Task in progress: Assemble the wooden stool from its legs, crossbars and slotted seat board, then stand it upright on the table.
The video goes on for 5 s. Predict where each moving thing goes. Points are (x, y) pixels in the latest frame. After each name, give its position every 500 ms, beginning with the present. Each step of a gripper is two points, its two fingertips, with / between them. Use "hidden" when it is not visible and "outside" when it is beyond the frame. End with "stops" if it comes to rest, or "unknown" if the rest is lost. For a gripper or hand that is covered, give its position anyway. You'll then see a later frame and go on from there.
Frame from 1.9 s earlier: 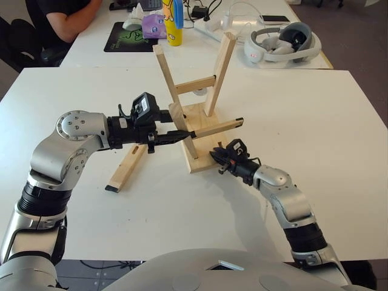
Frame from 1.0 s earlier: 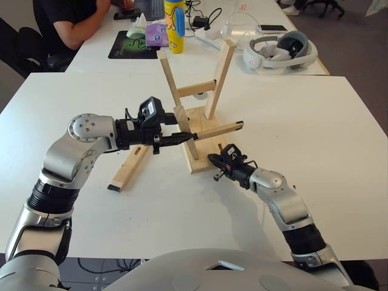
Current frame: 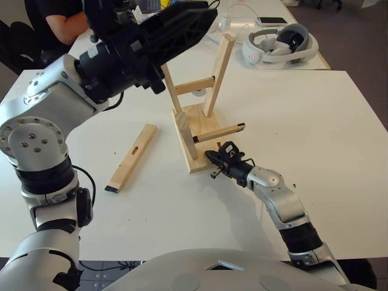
slotted wooden leg: (132, 158) (132, 158) (133, 158) (133, 158) (133, 158) (133, 158) (133, 158) (133, 157) (132, 155) (133, 122) (134, 67)
left gripper: (218, 12)/(209, 4) (232, 19)/(226, 17) (230, 90)/(224, 87) (244, 25)/(238, 22) (178, 1)/(173, 0) (128, 83)/(119, 82) (143, 147)/(135, 147) (139, 168)/(121, 163) (137, 164)/(123, 162) outside outside
right gripper: (205, 153)/(207, 151) (204, 153)/(206, 151) (204, 155)/(206, 153) (202, 153)/(204, 152) (201, 153)/(202, 151) (202, 153)/(204, 152) (204, 156)/(206, 154) (206, 157)/(208, 155) (220, 153)/(221, 151) (234, 129)/(236, 126) (248, 93)/(252, 87)

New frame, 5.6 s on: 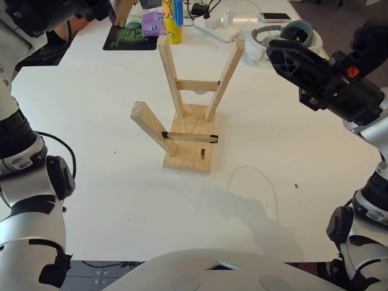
slotted wooden leg: (136, 2) (191, 10) (206, 14) (217, 27) (228, 45) (233, 52) (237, 58) (240, 65) (271, 66) (283, 95) (266, 117)
left gripper: outside (189, 23)/(174, 5) (193, 43)/(179, 17) (192, 60)/(181, 36) (190, 81)/(182, 56) (180, 83)/(174, 58) (169, 54)/(161, 36) (159, 25)/(147, 13) (127, 55)/(113, 43) (133, 145)/(121, 128) (163, 173)/(152, 157)
right gripper: (266, 50)/(271, 41) (280, 6)/(293, 5) (281, 2)/(279, 0) (281, 6)/(261, 1) (285, 13)/(260, 4) (274, 29)/(257, 16) (270, 38)/(258, 26) (266, 46)/(260, 36) (290, 51)/(291, 42) (293, 86)/(298, 77) (271, 110)/(276, 100)

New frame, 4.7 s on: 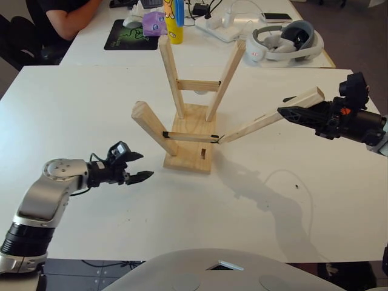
wooden stool assembly: (189, 115) (189, 115) (184, 110) (184, 110) (184, 110) (185, 110) (183, 109) (182, 109) (182, 109) (181, 108) (177, 107)
slotted wooden leg: (272, 116) (262, 118) (255, 124) (236, 125) (230, 124) (226, 124) (223, 127) (220, 128) (219, 126) (214, 123) (208, 120)
left gripper: (154, 173)/(144, 156) (170, 173)/(158, 157) (161, 159)/(145, 146) (162, 161)/(149, 147) (167, 161)/(153, 148) (169, 161)/(156, 148) stops
right gripper: (277, 109)/(283, 100) (267, 110)/(271, 99) (259, 117)/(263, 105) (237, 122)/(240, 108) (230, 122)/(233, 108) (224, 126)/(227, 110) (219, 132)/(222, 114) (215, 133)/(218, 115) (214, 132)/(216, 114) (208, 127)/(211, 110) (200, 123)/(204, 107)

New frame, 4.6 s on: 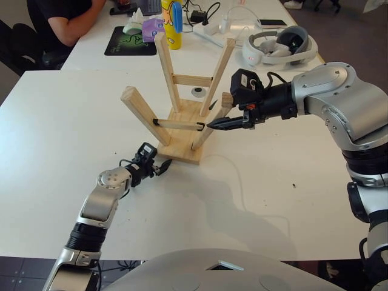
wooden stool assembly: (180, 107) (177, 107) (176, 105) (185, 101) (189, 99) stops
slotted wooden leg: (213, 122) (207, 120) (206, 116) (226, 108) (233, 104) (233, 104) (233, 104) (232, 104) (229, 108) stops
left gripper: (172, 159)/(157, 150) (169, 158)/(155, 149) (170, 158)/(156, 148) (181, 162)/(169, 149) (190, 164)/(178, 149) (195, 160)/(184, 148) (196, 151)/(189, 143) (196, 141)/(193, 139) (199, 142)/(196, 140) (201, 143)/(198, 141) (202, 143)/(199, 141)
right gripper: (206, 126)/(209, 109) (199, 122)/(203, 106) (196, 117)/(202, 103) (212, 109)/(223, 98) (230, 117)/(242, 109) (249, 109)/(258, 103) (267, 61)/(273, 57) (284, 13)/(289, 11) (250, 25)/(254, 23) (223, 34)/(226, 32) (226, 29)/(230, 27)

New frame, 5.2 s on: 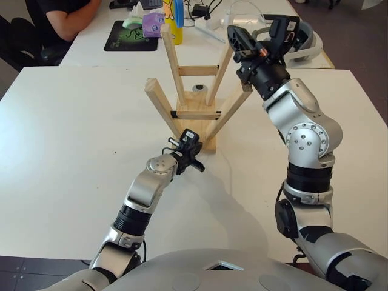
wooden stool assembly: (190, 99) (190, 99) (190, 99) (189, 98) (188, 98) (187, 97) (190, 97) (192, 97) (190, 101) (196, 105) (201, 110)
slotted wooden leg: (229, 110) (229, 110) (229, 110) (227, 110) (223, 110) (220, 110) (223, 109) (220, 110) (206, 116) (228, 114) (249, 111)
left gripper: (202, 142)/(199, 141) (200, 141)/(198, 140) (148, 109)/(146, 108) (136, 96)/(133, 95) (136, 90)/(134, 90) (137, 84)/(134, 84) (151, 122)/(148, 121) (163, 151)/(161, 150) (170, 145)/(167, 144) stops
right gripper: (228, 27)/(232, 25) (295, 57)/(299, 56) (306, 67)/(309, 67) (285, 72)/(288, 72) (261, 79)/(264, 78) (236, 85)/(239, 84) (230, 99)/(234, 95) (221, 112)/(225, 107) (206, 122)/(208, 115) (227, 127)/(229, 122) (247, 133)/(250, 130)

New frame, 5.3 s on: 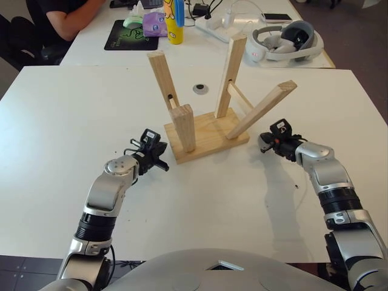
wooden stool assembly: (204, 113) (202, 114) (198, 120) (195, 127) (195, 127) (193, 120) (196, 106) (197, 109) (198, 111) (193, 106) (184, 99)
slotted wooden leg: (262, 110) (258, 114) (253, 128) (250, 141) (249, 141) (246, 126) (245, 87) (237, 84) (233, 84) (229, 82) (222, 77)
left gripper: (167, 144)/(165, 142) (166, 149)/(164, 148) (162, 155)/(160, 153) (159, 162)/(158, 160) (158, 166)/(156, 164) (153, 161)/(152, 159) (151, 142)/(149, 140) (144, 129)/(142, 127) (138, 138)/(136, 137) (148, 142)/(146, 140) (168, 130)/(166, 129)
right gripper: (259, 136)/(262, 134) (249, 140)/(251, 138) (243, 153)/(244, 150) (241, 165)/(242, 162) (240, 167)/(241, 164) (239, 162)/(241, 160) (249, 144)/(250, 141) (250, 133)/(251, 131) (251, 138)/(253, 136) (243, 138)/(246, 136) (230, 126)/(232, 124)

